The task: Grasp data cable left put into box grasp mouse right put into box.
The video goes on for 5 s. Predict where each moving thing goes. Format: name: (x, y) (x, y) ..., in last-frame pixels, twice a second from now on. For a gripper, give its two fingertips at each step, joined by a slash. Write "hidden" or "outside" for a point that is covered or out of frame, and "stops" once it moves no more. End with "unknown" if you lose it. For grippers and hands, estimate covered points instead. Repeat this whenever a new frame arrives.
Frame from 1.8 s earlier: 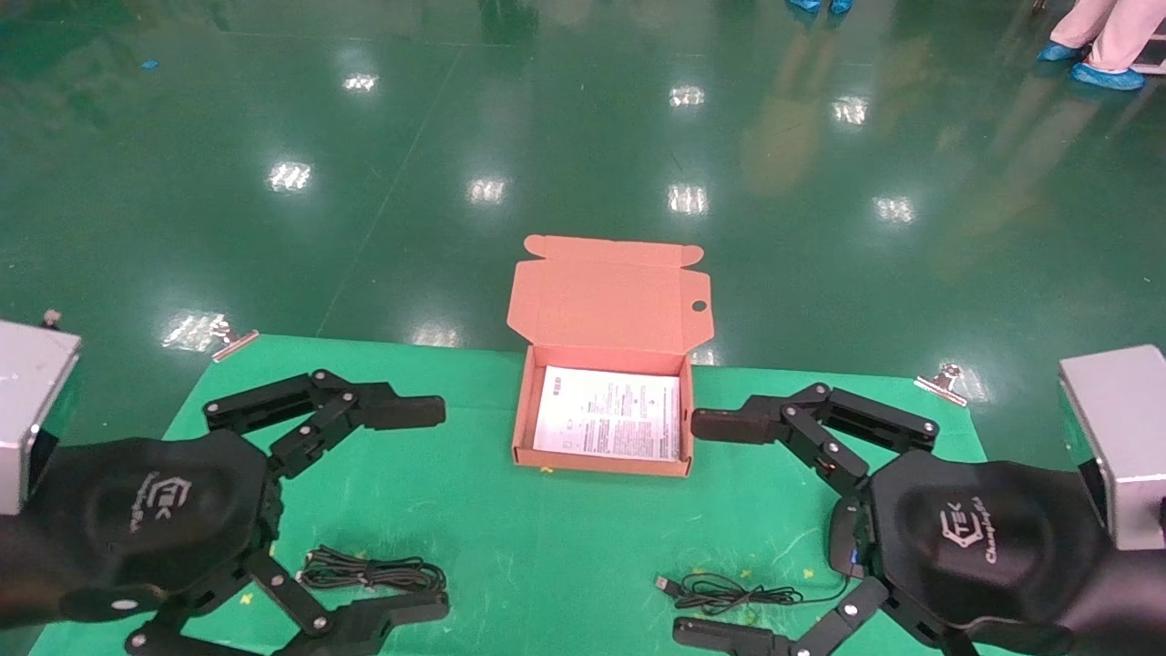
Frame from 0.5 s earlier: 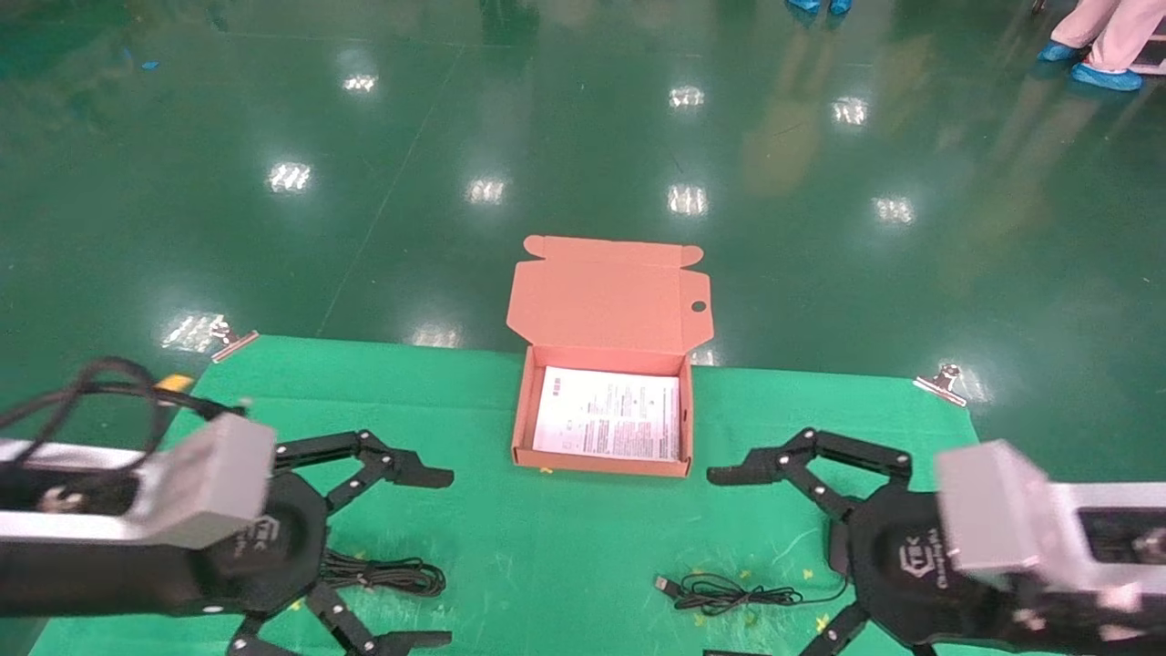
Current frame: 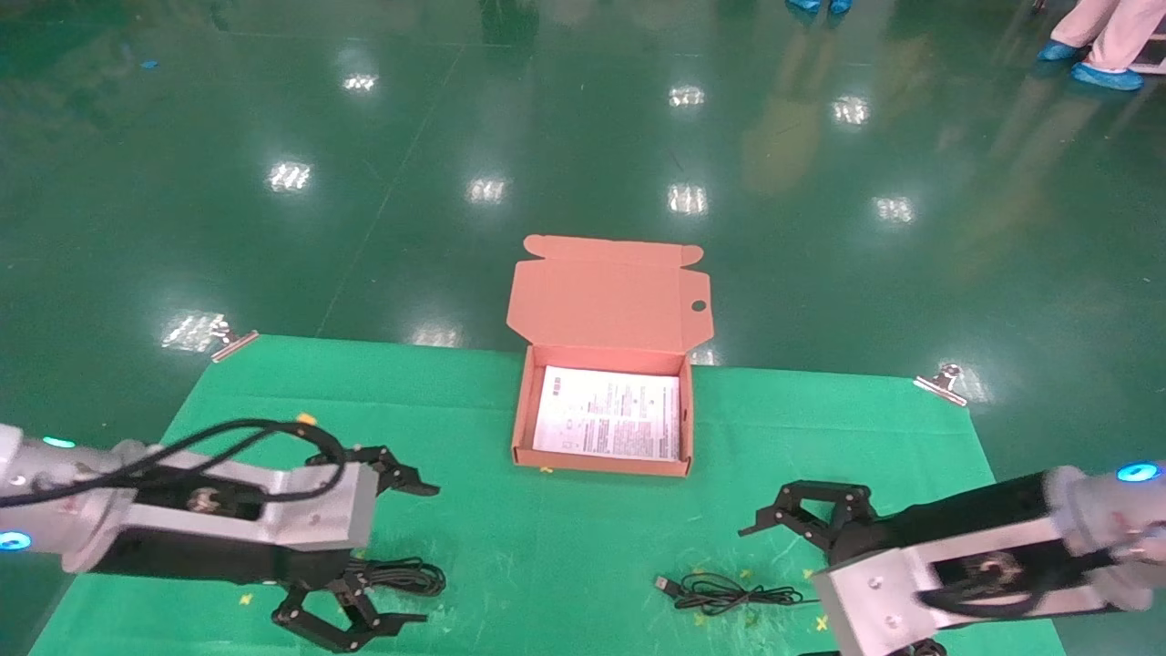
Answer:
black coiled data cable: (373, 572) (373, 572) (373, 572) (373, 572) (373, 572) (373, 572) (373, 576) (373, 580) (366, 567) (365, 448) (409, 280)
black wired mouse: (851, 536) (851, 536) (851, 536) (851, 536) (851, 536) (851, 536) (851, 536) (851, 535) (855, 523) (834, 421) (731, 269)
robot's left gripper: (419, 621)/(432, 517) (377, 606)/(393, 521) (368, 592)/(378, 515) (368, 610)/(374, 537) (376, 621)/(379, 549) (377, 623)/(379, 554) (380, 617)/(381, 561) (383, 603)/(384, 575) (380, 586)/(380, 576) (371, 459)/(372, 450) (428, 270)/(428, 261)
robot's right gripper: outside/(745, 551) (813, 633)/(769, 548) (787, 641)/(757, 558) (771, 644)/(748, 565) (778, 641)/(754, 566) (779, 644)/(756, 572) (775, 637)/(756, 578) (767, 622)/(757, 591) (775, 585)/(773, 577) (822, 362)/(822, 357) (694, 162)/(695, 156)

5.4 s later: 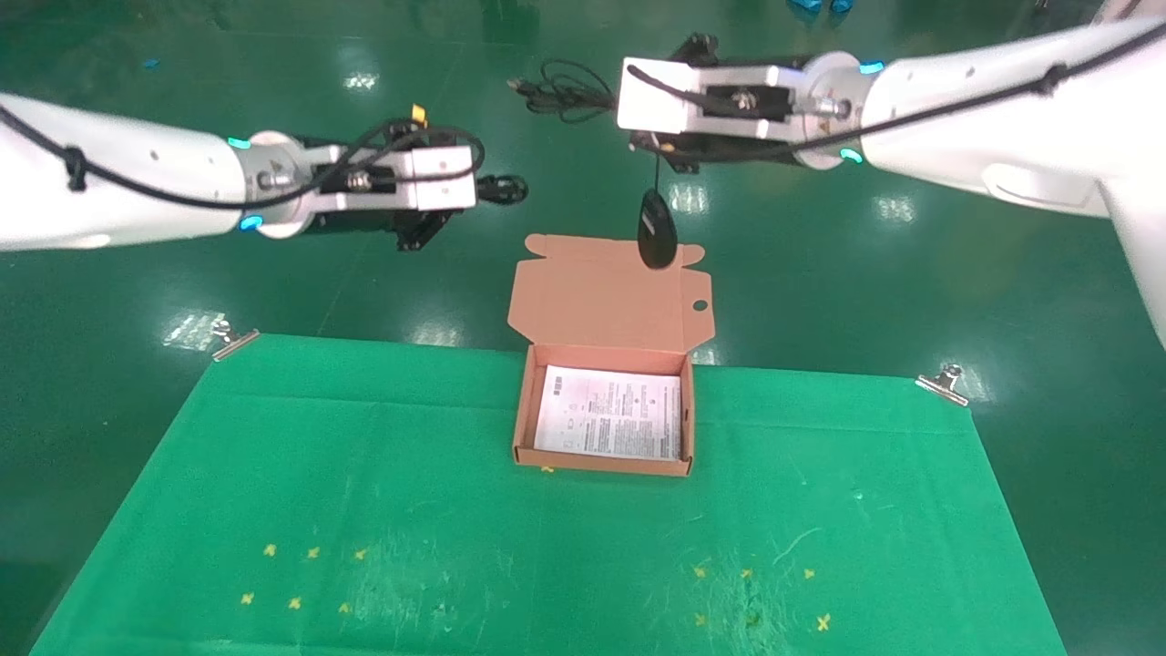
black coiled data cable: (452, 195) (440, 223) (414, 258) (370, 286) (361, 292) (361, 292) (361, 292) (366, 293) (395, 300) (466, 315) (566, 350)
black wired mouse: (656, 230) (656, 254) (628, 280) (623, 324) (590, 362) (558, 392) (569, 405) (578, 417) (581, 423) stops
robot's left gripper: (457, 202)/(456, 192) (450, 228)/(449, 218) (414, 273)/(413, 265) (369, 300)/(369, 291) (362, 306)/(361, 297) (362, 306)/(361, 298) (362, 306)/(361, 298) (362, 307)/(361, 298) (369, 308)/(368, 300) (476, 325)/(476, 317) (563, 354)/(564, 346)
robot's right gripper: (625, 109)/(626, 103) (615, 140)/(616, 134) (604, 190)/(605, 184) (590, 237)/(590, 232) (561, 286)/(561, 281) (544, 315)/(545, 310) (578, 353)/(579, 348) (587, 384)/(588, 380) (592, 381)/(595, 370) (658, 333)/(669, 298) (756, 326)/(777, 265)

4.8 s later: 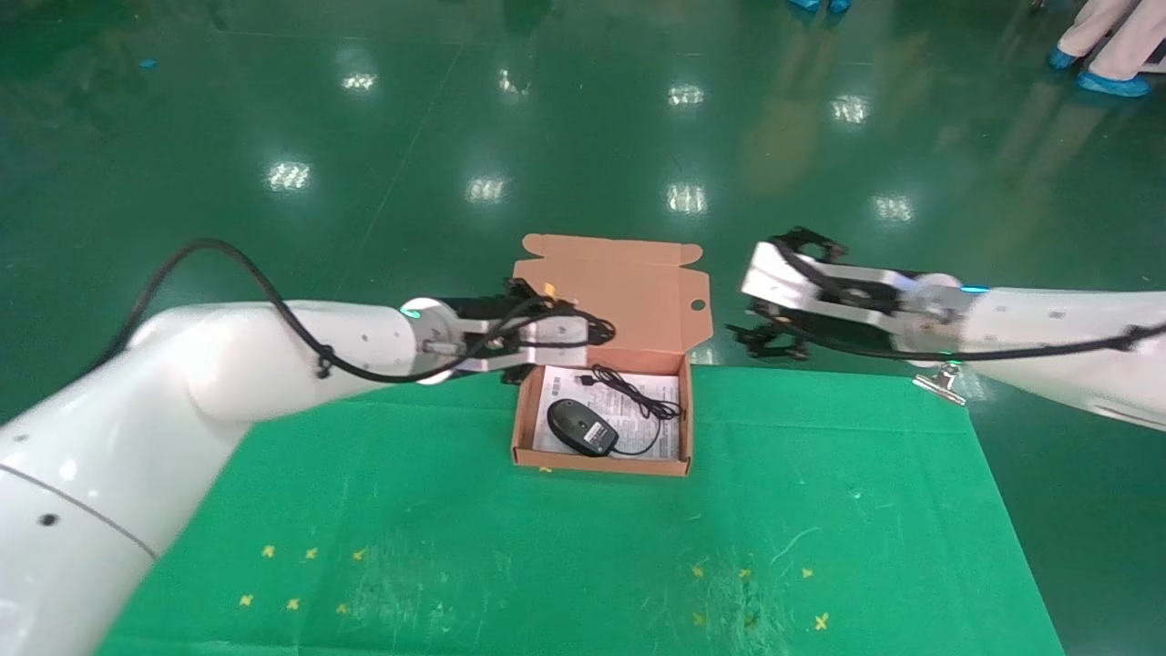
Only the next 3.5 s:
black coiled data cable: (548, 332) (592, 377) (605, 390) (617, 402) (622, 406) stops
robot's left gripper: (539, 340)/(539, 332) (585, 380)/(586, 372) (595, 405)/(596, 398) (593, 405)/(595, 395) (578, 395)/(582, 369) (538, 322)/(540, 271) (514, 291)/(503, 218) (526, 374)/(502, 298)
robot's right gripper: (721, 325)/(738, 272) (791, 332)/(816, 261) (803, 339)/(830, 265) (804, 339)/(830, 265) (803, 337)/(830, 263) (803, 277)/(832, 198) (791, 268)/(819, 186) (721, 376)/(751, 299)

